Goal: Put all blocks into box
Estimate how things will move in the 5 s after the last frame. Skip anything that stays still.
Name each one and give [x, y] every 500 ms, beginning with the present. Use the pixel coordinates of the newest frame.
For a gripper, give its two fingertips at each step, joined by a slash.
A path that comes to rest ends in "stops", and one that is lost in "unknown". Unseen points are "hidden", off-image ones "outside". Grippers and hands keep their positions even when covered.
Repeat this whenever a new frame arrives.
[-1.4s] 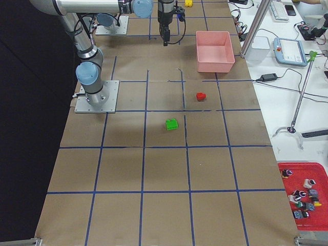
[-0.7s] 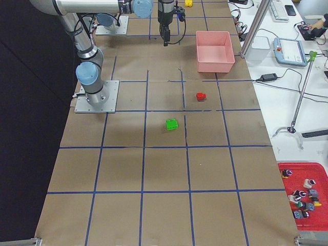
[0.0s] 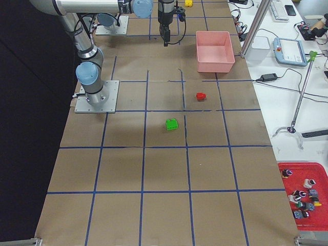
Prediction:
robot's left gripper: outside outside outside outside outside outside outside outside [163, 4]/[172, 6] [165, 8]/[174, 10] [164, 10]/[173, 12]
robot's right gripper: [163, 37]/[166, 47] [163, 37]/[166, 47] [164, 39]/[167, 48] [168, 53]/[171, 64] [172, 76]/[175, 89] [180, 96]/[183, 109] [180, 95]/[182, 108] [177, 105]/[180, 118] [173, 116]/[175, 129] [171, 120]/[173, 132] [170, 119]/[172, 131]

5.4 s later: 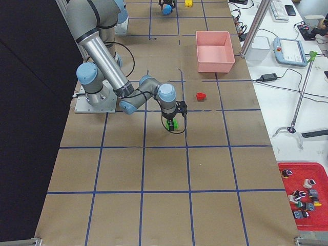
green block: [172, 124] [172, 124] [172, 124] [172, 124] [172, 124] [175, 121] [193, 99] [210, 78] [213, 66] [216, 53] [220, 41]
blue block: [167, 10] [167, 9] [167, 9] [167, 9] hidden hidden hidden hidden hidden hidden [209, 47]
robot's left gripper: [163, 12]/[172, 14] [164, 13]/[172, 15] [165, 13]/[170, 14] [165, 11]/[171, 13] [168, 2]/[173, 3] outside outside [208, 3]/[212, 6] [214, 21]/[218, 25] [211, 31]/[216, 35] [211, 22]/[218, 27]
robot's right gripper: [169, 118]/[171, 131] [170, 120]/[172, 131] [171, 120]/[173, 131] [171, 120]/[173, 131] [171, 122]/[172, 130] [173, 120]/[175, 128] [192, 103]/[195, 111] [210, 72]/[217, 78] [217, 49]/[223, 55] [217, 38]/[223, 44] [219, 36]/[225, 43]

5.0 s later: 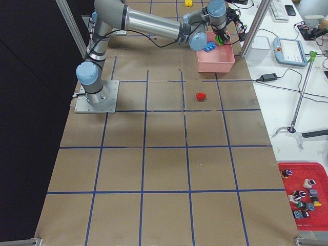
green block: [220, 39] [220, 42] [219, 45] stops
robot's left gripper: [211, 21]/[218, 25] [202, 0]/[210, 5] outside outside outside outside/[194, 4] [190, 4]/[191, 8] [187, 4]/[188, 8] [188, 5]/[188, 7] [188, 5]/[189, 6] [189, 2]/[189, 3]
robot's right gripper: [219, 36]/[225, 43] [220, 34]/[226, 40] [218, 32]/[225, 41] [217, 37]/[226, 46] [210, 56]/[217, 65] [204, 78]/[207, 89] [204, 87]/[207, 97] [201, 89]/[203, 100] [200, 90]/[202, 101] [198, 93]/[200, 101] [198, 95]/[199, 100]

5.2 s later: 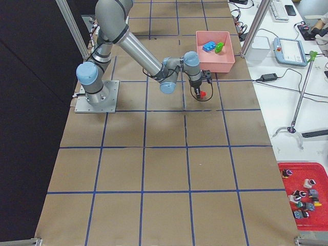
red block: [201, 94] [206, 85] [208, 66] [211, 48] [213, 42] [209, 48] [204, 55] stops
robot's left gripper: outside/[190, 0] outside outside outside [206, 2]/[206, 2] [207, 10]/[208, 10] [210, 22]/[211, 23] [214, 37]/[215, 38] [213, 33]/[218, 37] [210, 15]/[215, 20] outside/[198, 1]
robot's right gripper: [198, 95]/[198, 99] [202, 87]/[203, 91] [206, 62]/[207, 67] [210, 45]/[212, 49] [215, 40]/[217, 45] [213, 37]/[218, 47] [209, 46]/[214, 57] [195, 51]/[198, 63] [178, 34]/[180, 45] [167, 27]/[168, 37] [162, 31]/[163, 41]

